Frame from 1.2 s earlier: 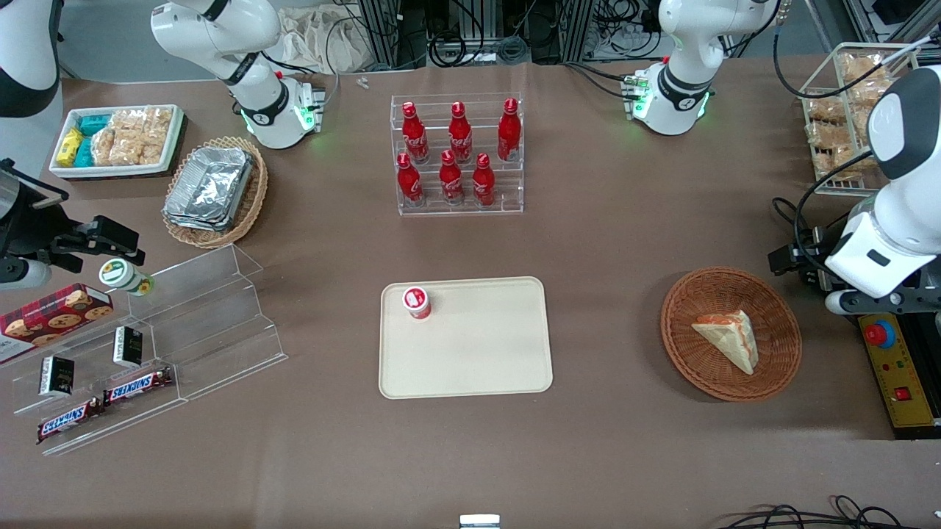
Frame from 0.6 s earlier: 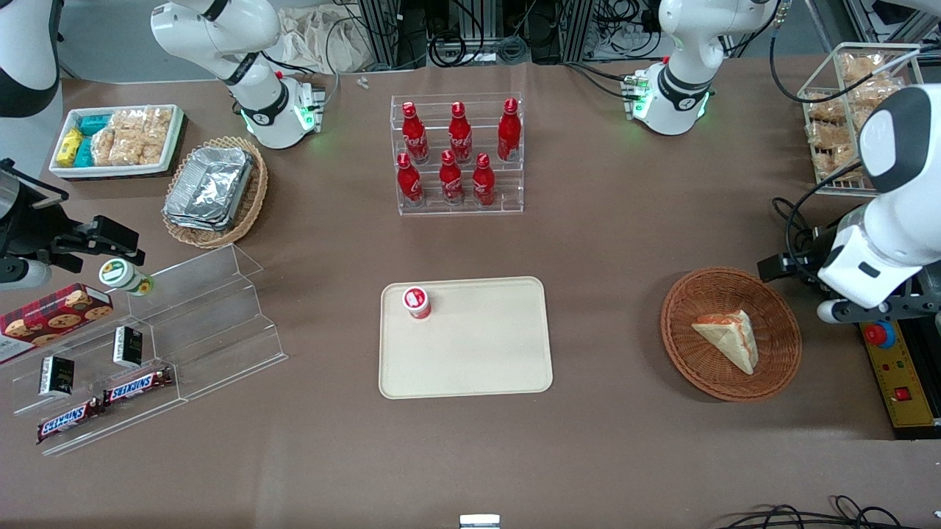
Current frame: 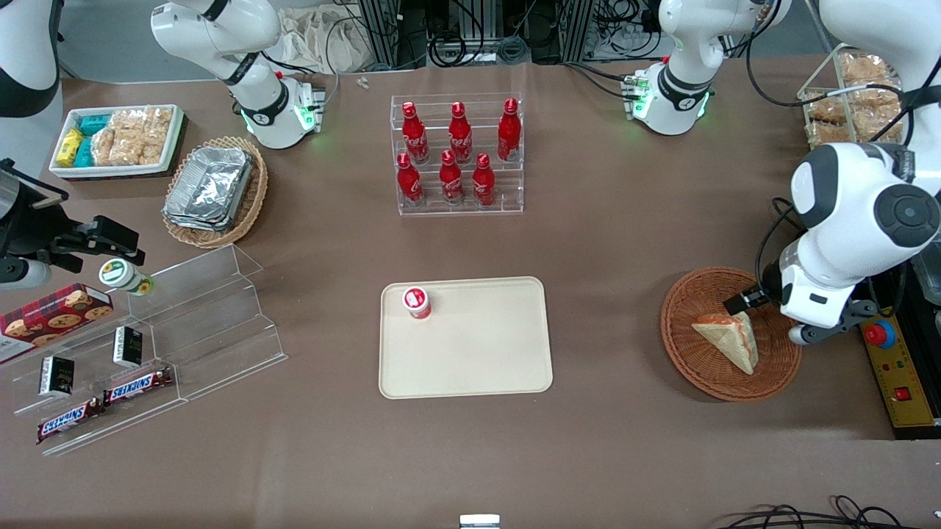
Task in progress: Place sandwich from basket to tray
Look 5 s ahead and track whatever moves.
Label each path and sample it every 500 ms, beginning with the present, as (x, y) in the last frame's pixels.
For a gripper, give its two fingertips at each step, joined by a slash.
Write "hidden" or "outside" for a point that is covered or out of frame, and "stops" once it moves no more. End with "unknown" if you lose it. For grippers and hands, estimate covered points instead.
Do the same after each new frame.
triangular sandwich: (731, 338) (731, 338) (731, 338) (731, 338) (736, 339) (738, 337) (737, 334) (634, 324) (548, 333) (518, 336) (517, 336)
gripper: (731, 312)/(771, 293) (725, 325)/(761, 306) (721, 330)/(756, 311) (719, 332)/(752, 313) (726, 333)/(740, 324) (744, 324)/(751, 321) (741, 324)/(750, 323) (636, 297)/(645, 297) (536, 322)/(543, 322) (510, 322)/(517, 323) (514, 324)/(524, 324)

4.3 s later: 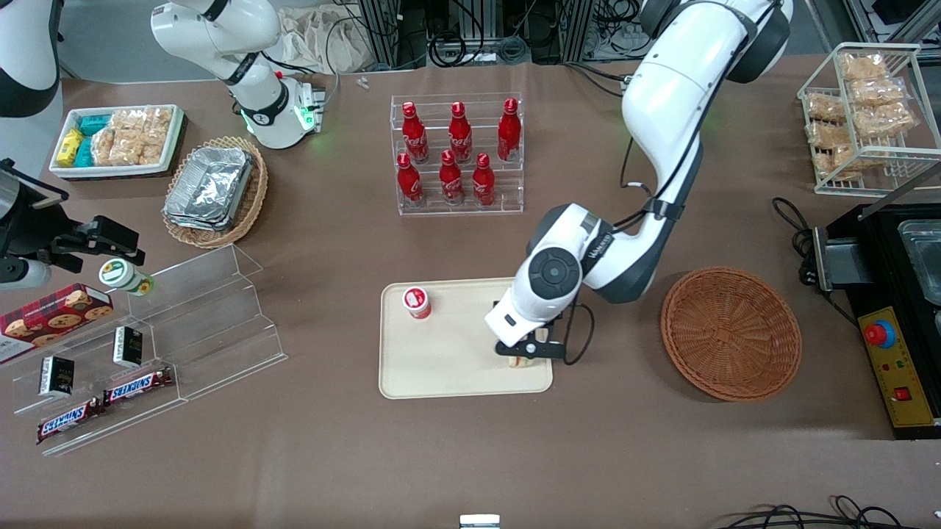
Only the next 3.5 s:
gripper: (516, 321)/(523, 321) (512, 323)/(519, 323) (511, 324)/(533, 325) (528, 323)/(571, 321) (618, 307)/(667, 302) (723, 260)/(777, 256) (760, 251)/(816, 248) (775, 257)/(837, 255)

